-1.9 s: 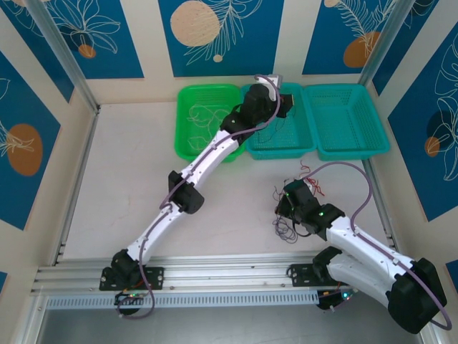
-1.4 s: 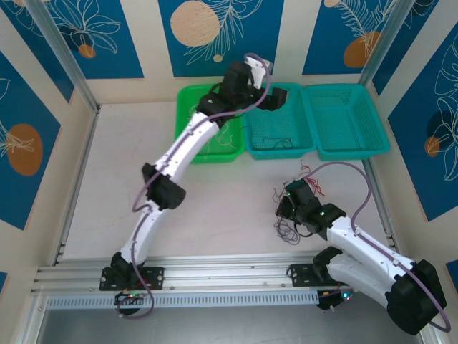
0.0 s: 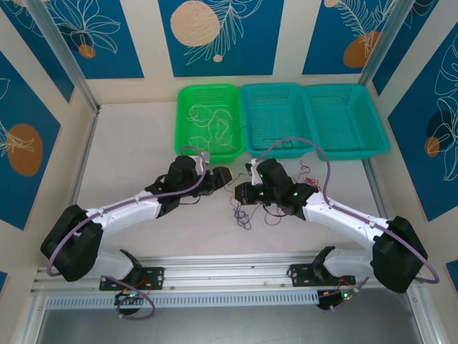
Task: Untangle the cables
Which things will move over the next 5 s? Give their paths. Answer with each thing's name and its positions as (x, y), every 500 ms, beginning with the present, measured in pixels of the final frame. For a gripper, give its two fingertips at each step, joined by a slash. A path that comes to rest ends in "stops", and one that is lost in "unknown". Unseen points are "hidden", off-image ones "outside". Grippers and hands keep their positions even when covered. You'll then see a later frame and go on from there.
black cable: (242, 211) (231, 202) (210, 196) (198, 196) (197, 198) (200, 200) (212, 199) (235, 191) (236, 189) (226, 190) (222, 187)
black cable: (242, 215) (227, 202) (208, 197) (200, 200) (199, 200) (201, 200) (218, 199) (260, 192) (266, 191) (262, 192) (252, 189)
red cable: (295, 183) (294, 184) (293, 186) (293, 186) (293, 186) (293, 186) (296, 187) (303, 189) stops
robot's left gripper: (225, 182)/(233, 176) (226, 184)/(226, 184) (188, 180)/(188, 180) (188, 182)/(188, 182) (184, 193)/(184, 193) (179, 196)/(179, 196) (150, 194)/(150, 194) (125, 193)/(125, 193) (127, 207)/(127, 207) (136, 205)/(143, 195) (181, 176)/(197, 185)
robot's right gripper: (234, 192)/(235, 192) (240, 186)/(240, 186) (280, 180)/(282, 182) (212, 194)/(223, 194) (190, 189)/(206, 193) (199, 199)/(205, 200) (262, 190)/(262, 190) (316, 176)/(316, 176) (332, 179)/(332, 179) (287, 163)/(287, 163) (264, 140)/(264, 140)

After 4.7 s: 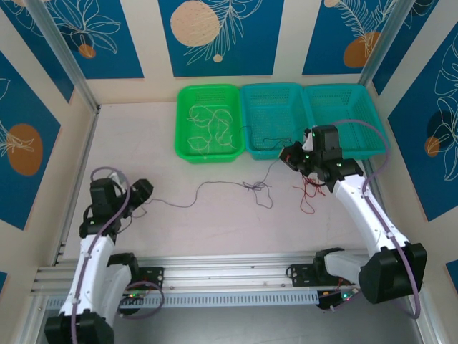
black cable: (218, 190) (225, 185) (230, 181) (230, 175) (229, 176) (234, 196) (209, 188) (193, 173) (173, 170) (201, 155) (260, 130)
black cable: (259, 191) (246, 188) (231, 184) (204, 180) (174, 180) (148, 198) (144, 193) (150, 164) (151, 155) (143, 169) (131, 192)
robot's left gripper: (137, 195)/(149, 185) (204, 179)/(217, 196) (219, 178)/(232, 193) (235, 176)/(235, 176) (155, 170)/(155, 170) (99, 188)/(99, 188) (111, 169)/(111, 169) (136, 138)/(136, 138) (144, 136)/(144, 136) (138, 141)/(138, 141) (104, 172)/(104, 172)
robot's right gripper: (281, 155)/(281, 155) (256, 134)/(256, 134) (251, 131)/(251, 131) (266, 129)/(267, 130) (350, 159)/(350, 159) (383, 174)/(383, 174) (318, 147)/(318, 148) (241, 203)/(262, 197) (183, 197)/(192, 174) (171, 167)/(171, 166) (235, 50)/(235, 50)

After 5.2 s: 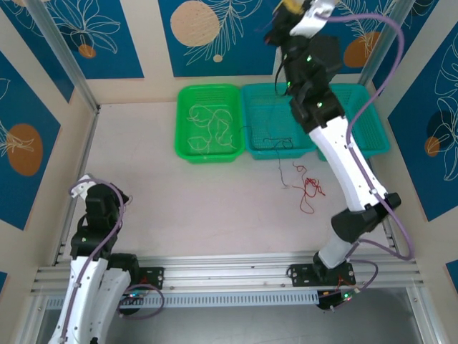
black cable: (279, 122) (267, 113) (265, 136) (264, 129) (260, 131) (260, 129) (259, 119) (261, 119) stops
black cable: (127, 200) (133, 194) (135, 194) (147, 185) (167, 187) (171, 192) (181, 184) (217, 147) (239, 132) (250, 131) (262, 131)
robot's left gripper: (108, 188)/(108, 188) (117, 182)/(117, 182) (118, 182)/(118, 182) (138, 172)/(138, 172) (165, 176)/(165, 176) (166, 179)/(166, 179) (174, 176)/(174, 176) (233, 138)/(233, 138) (269, 104)/(270, 104) (257, 113)/(275, 127) (225, 146)/(244, 165)
robot's right gripper: (283, 1)/(283, 1) outside (282, 10)/(295, 33) (240, 52)/(262, 64) (245, 159)/(268, 164) (250, 164)/(256, 166) (272, 121)/(272, 121) (270, 118)/(291, 128) (303, 155)/(321, 171) (317, 179)/(333, 199) (315, 181)/(325, 195)

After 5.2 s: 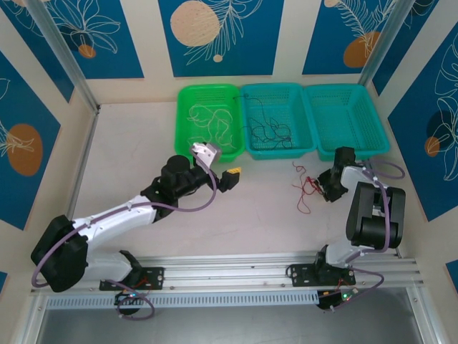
red cable: (312, 186) (325, 173) (338, 150) hidden (351, 143) (351, 143) (351, 143) (351, 143) hidden hidden hidden
red cable: (301, 189) (301, 189) (301, 189) (301, 189) (301, 189) (301, 189) (301, 189) (303, 174) (339, 129) hidden hidden
robot's left gripper: (220, 151)/(240, 168) (221, 154)/(239, 170) (230, 163)/(245, 182) (227, 165)/(242, 185) (225, 167)/(240, 188) (223, 176)/(237, 198) (214, 176)/(231, 197) (217, 175)/(231, 198) (223, 180)/(235, 204) (200, 174)/(220, 192) (131, 168)/(160, 170)
robot's right gripper: (318, 186)/(322, 194) (336, 180)/(336, 180) (355, 144)/(356, 145) (349, 126)/(360, 147) (319, 181)/(331, 197) (292, 189)/(307, 197) (300, 192)/(300, 192) (305, 169)/(306, 169) (335, 130)/(335, 130) (339, 102)/(352, 118) (308, 152)/(329, 160)

